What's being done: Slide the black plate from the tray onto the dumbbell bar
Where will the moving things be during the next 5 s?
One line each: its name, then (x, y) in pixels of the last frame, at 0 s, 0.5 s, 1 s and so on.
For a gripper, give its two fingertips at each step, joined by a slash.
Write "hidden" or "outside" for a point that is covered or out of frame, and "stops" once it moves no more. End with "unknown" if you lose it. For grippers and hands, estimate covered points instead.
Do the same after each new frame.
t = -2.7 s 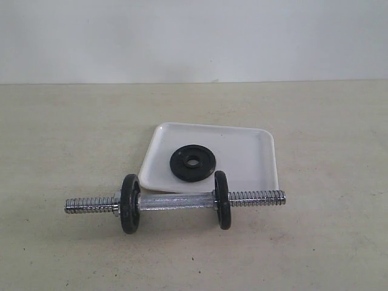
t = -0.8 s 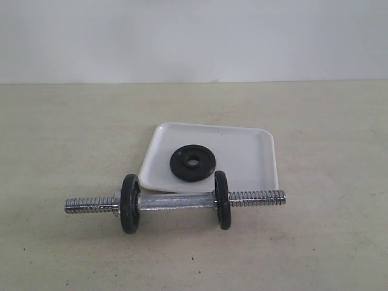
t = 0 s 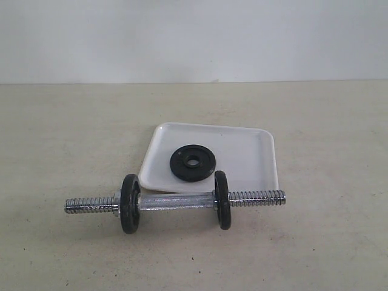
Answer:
chrome dumbbell bar with weights: (176, 202) (176, 202) (176, 202) (176, 202) (176, 202) (176, 202) (176, 201) (176, 197) (174, 198) (177, 192) (172, 200)
white tray: (210, 159) (210, 159) (210, 159) (210, 159) (210, 159) (210, 159) (210, 159) (210, 157) (207, 153) stops
robot's left gripper: outside outside outside (28, 143)/(31, 144) (128, 164)/(129, 167) (170, 167)/(179, 209) (202, 182)/(204, 224) (197, 192)/(199, 213) (193, 195)/(199, 208) (198, 186)/(204, 199) (200, 191)/(207, 205)

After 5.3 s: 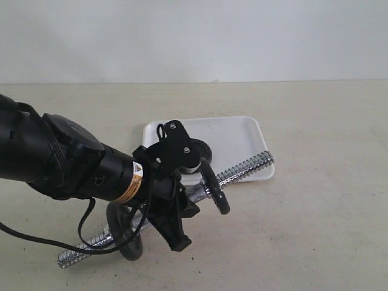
chrome dumbbell bar with weights: (167, 209) (134, 204) (111, 205) (88, 205) (75, 195) (66, 193) (62, 198) stops
robot's left gripper: (193, 198)/(199, 211) (158, 185)/(166, 198) (127, 191)/(135, 204) (107, 185)/(117, 196) (85, 170)/(96, 181) (70, 182)/(81, 193) (67, 185)/(78, 196) (67, 185)/(79, 196) (71, 186)/(82, 197) stops
robot's right gripper: outside (376, 136)/outside (311, 143)/(344, 141) (283, 144)/(312, 145) (273, 100)/(300, 98) (197, 132)/(222, 127) (161, 142)/(191, 130) (172, 140)/(214, 121) (177, 139)/(211, 124) (161, 139)/(191, 124) (198, 179)/(213, 155)

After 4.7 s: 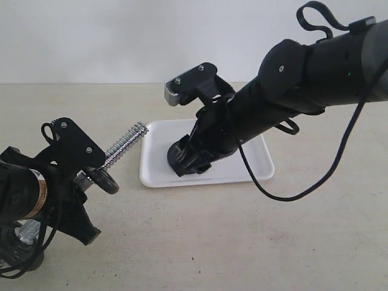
chrome dumbbell bar with weights: (64, 200) (64, 200) (64, 201) (64, 201) (64, 201) (68, 202) (69, 203) (72, 204) (68, 203) (62, 202) (62, 202)
robot's left gripper: (70, 187)/(82, 198) (70, 189)/(81, 200) (70, 189)/(81, 200) (71, 189)/(83, 200) (71, 189)/(83, 200) (75, 190)/(87, 201) (77, 192)/(89, 202) (80, 192)/(91, 203) (79, 192)/(91, 203) (69, 191)/(81, 201) (69, 191)/(81, 201)
robot's right gripper: (175, 162)/(198, 144) (206, 182)/(218, 156) (258, 153)/(246, 126) (247, 109)/(252, 84) (233, 130)/(250, 114) (244, 209)/(263, 190) (211, 211)/(230, 194) (185, 186)/(207, 173) (161, 166)/(204, 142) (175, 174)/(213, 146) (180, 167)/(219, 142)

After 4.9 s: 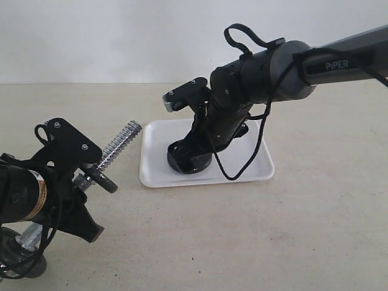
black weight plate: (189, 156) (189, 156) (189, 156) (189, 156) (189, 156) (189, 156) (189, 156) (189, 156) (188, 158) (183, 160) (174, 163)
robot's right gripper: (180, 168)/(220, 142) (178, 164)/(219, 141) (187, 166)/(218, 150) (208, 191)/(235, 166) (225, 203)/(244, 172) (215, 186)/(234, 165) (187, 155)/(196, 145) (192, 160)/(211, 141) (181, 162)/(212, 141) (168, 167)/(209, 147) (155, 163)/(200, 147)

